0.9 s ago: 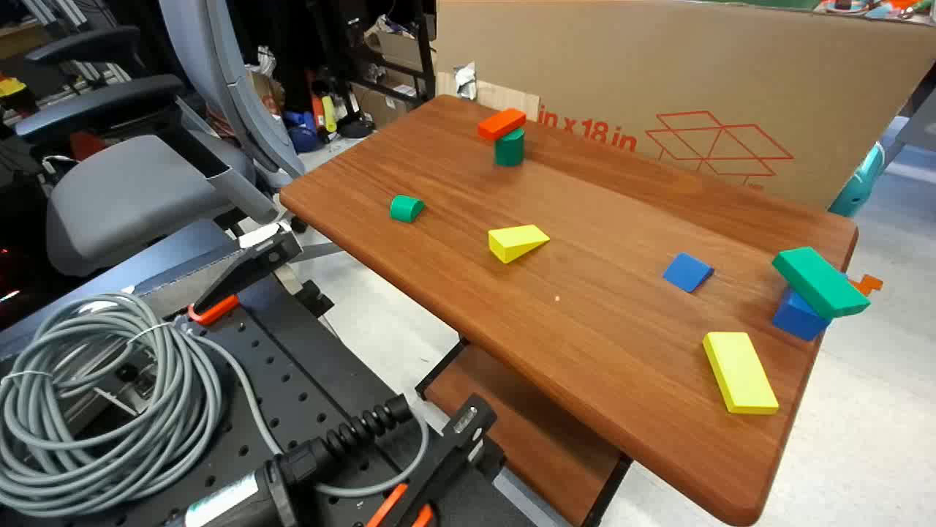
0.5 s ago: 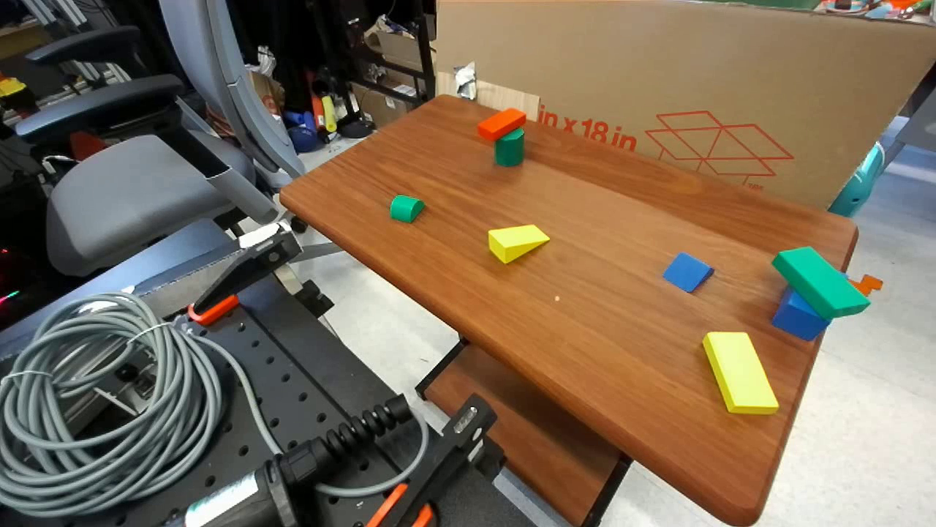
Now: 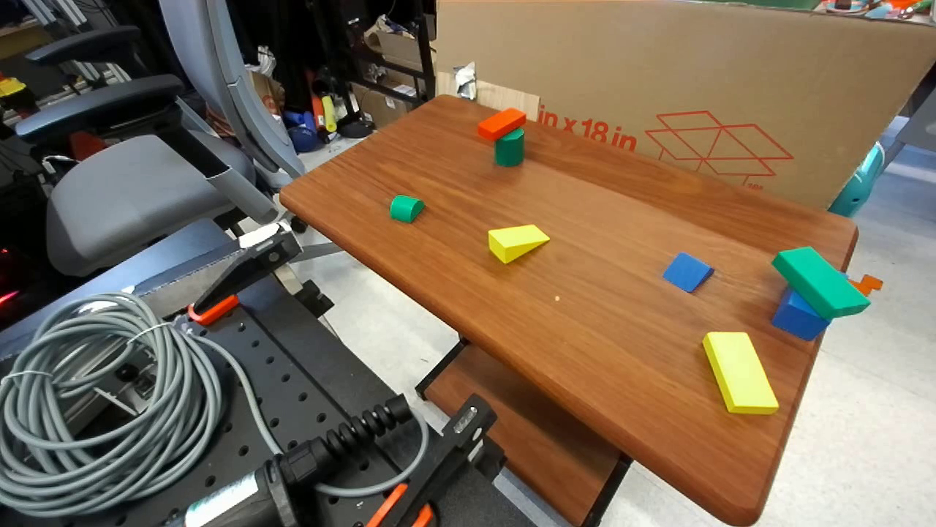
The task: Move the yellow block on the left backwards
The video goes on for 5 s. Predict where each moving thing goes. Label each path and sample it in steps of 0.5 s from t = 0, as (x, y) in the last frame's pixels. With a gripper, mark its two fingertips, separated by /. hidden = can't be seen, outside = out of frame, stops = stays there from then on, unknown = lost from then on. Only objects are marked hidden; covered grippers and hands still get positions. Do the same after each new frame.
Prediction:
yellow wedge block: (516, 242) (516, 242) (516, 242) (516, 242) (516, 242) (516, 242) (516, 242) (516, 242) (516, 242) (516, 242) (534, 220)
gripper: outside outside outside outside (559, 18)/outside (542, 205)/(468, 157) (556, 246)/(489, 202) (558, 259)/(496, 218) (551, 267)/(493, 229) (535, 267)/(496, 243) (535, 264)/(513, 249)

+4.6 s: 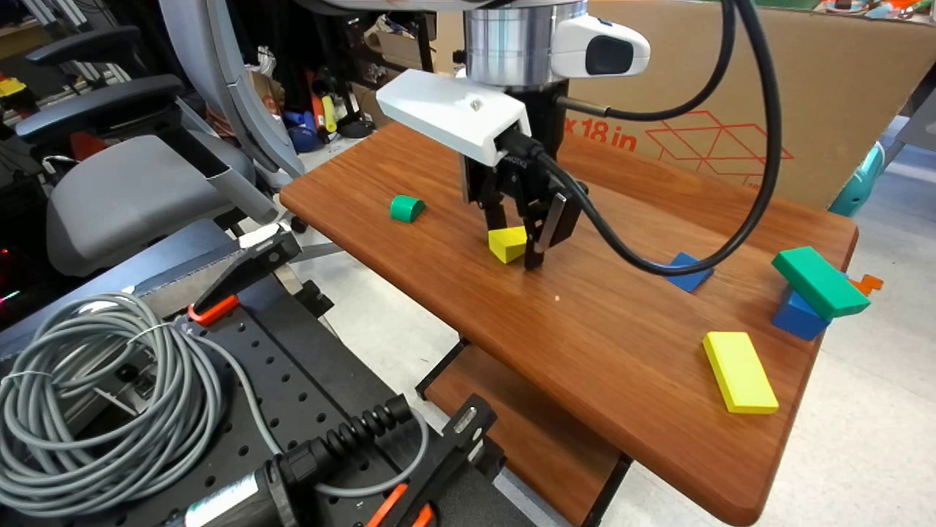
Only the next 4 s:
yellow wedge block: (516, 242) (539, 215) (562, 189) (592, 138) (610, 139) (612, 174) (616, 193) stops
gripper: (532, 265)/(499, 244) (533, 265)/(512, 250) (571, 206)/(546, 192) (603, 152)/(577, 141) (624, 152)/(596, 144) (624, 186)/(597, 178) (625, 203)/(599, 196) (652, 203)/(589, 189) (705, 128)/(609, 112)

